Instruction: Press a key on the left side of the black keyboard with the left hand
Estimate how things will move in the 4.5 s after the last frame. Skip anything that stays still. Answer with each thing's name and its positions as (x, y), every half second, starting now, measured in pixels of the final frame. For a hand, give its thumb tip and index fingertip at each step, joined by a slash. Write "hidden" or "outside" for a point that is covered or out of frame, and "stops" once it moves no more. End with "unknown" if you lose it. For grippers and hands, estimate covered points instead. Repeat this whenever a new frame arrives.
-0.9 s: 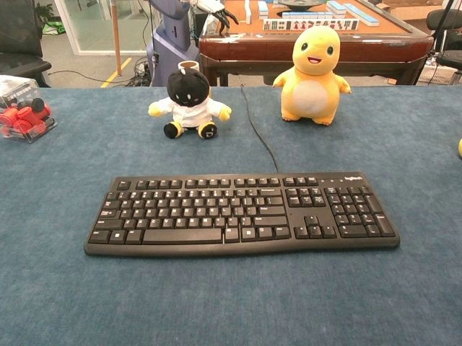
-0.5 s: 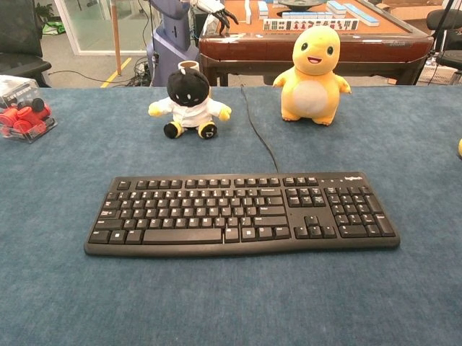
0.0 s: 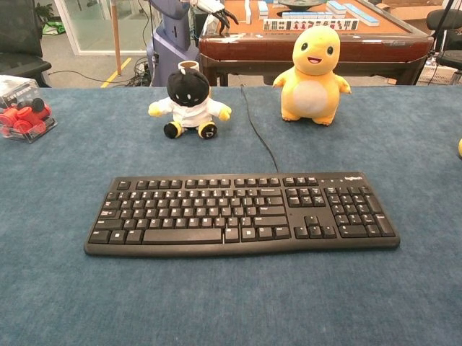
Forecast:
left robot hand: outside (30, 214)/(97, 171) (53, 214)/(116, 185) (84, 213)/(137, 196) (105, 211)/(150, 198) (118, 208)/(158, 197) (119, 210)/(157, 199) (118, 216)/(154, 205) (110, 193)/(152, 180) (30, 178)/(92, 149)

